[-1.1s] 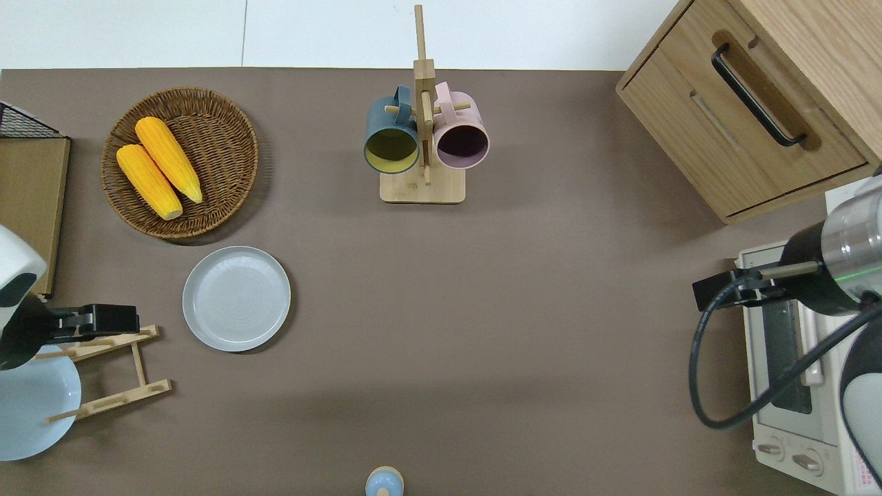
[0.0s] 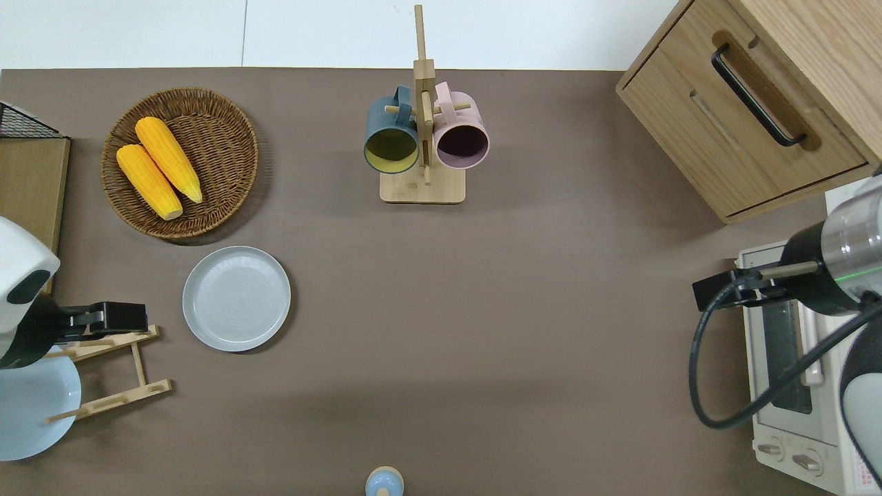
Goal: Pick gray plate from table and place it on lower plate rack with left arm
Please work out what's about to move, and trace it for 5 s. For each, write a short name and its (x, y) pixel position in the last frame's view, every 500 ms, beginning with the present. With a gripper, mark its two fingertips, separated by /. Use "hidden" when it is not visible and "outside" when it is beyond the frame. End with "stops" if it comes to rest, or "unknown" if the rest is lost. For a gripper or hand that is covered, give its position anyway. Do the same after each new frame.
gray plate: (237, 298) (237, 298) (237, 298) (237, 298) (237, 298) (237, 298) (237, 298) (239, 299) (222, 303) (194, 309) (129, 344)
left gripper: (145, 318)/(147, 318) (166, 314)/(168, 314) (186, 310)/(187, 310) (192, 308)/(192, 313) (201, 307)/(199, 316) (215, 304)/(212, 317) (220, 302)/(216, 316) (211, 298)/(209, 305) (188, 295)/(187, 300) (159, 293)/(158, 298) (95, 316)/(95, 321)

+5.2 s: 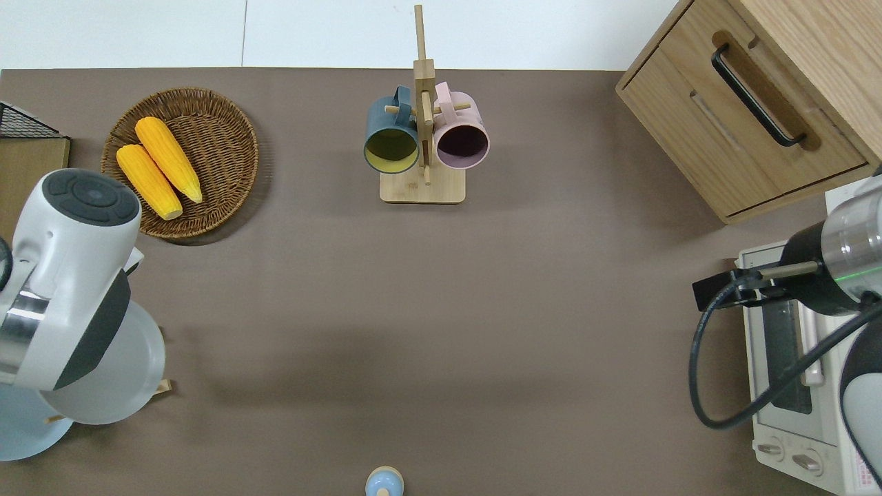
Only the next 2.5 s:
gray plate: (99, 361) (77, 372) (91, 372) stops
left gripper: (66, 328)/(66, 333) (30, 364)/(33, 366) (32, 369)/(44, 373) (61, 345)/(74, 350) (108, 307)/(115, 310) (145, 277)/(147, 278)

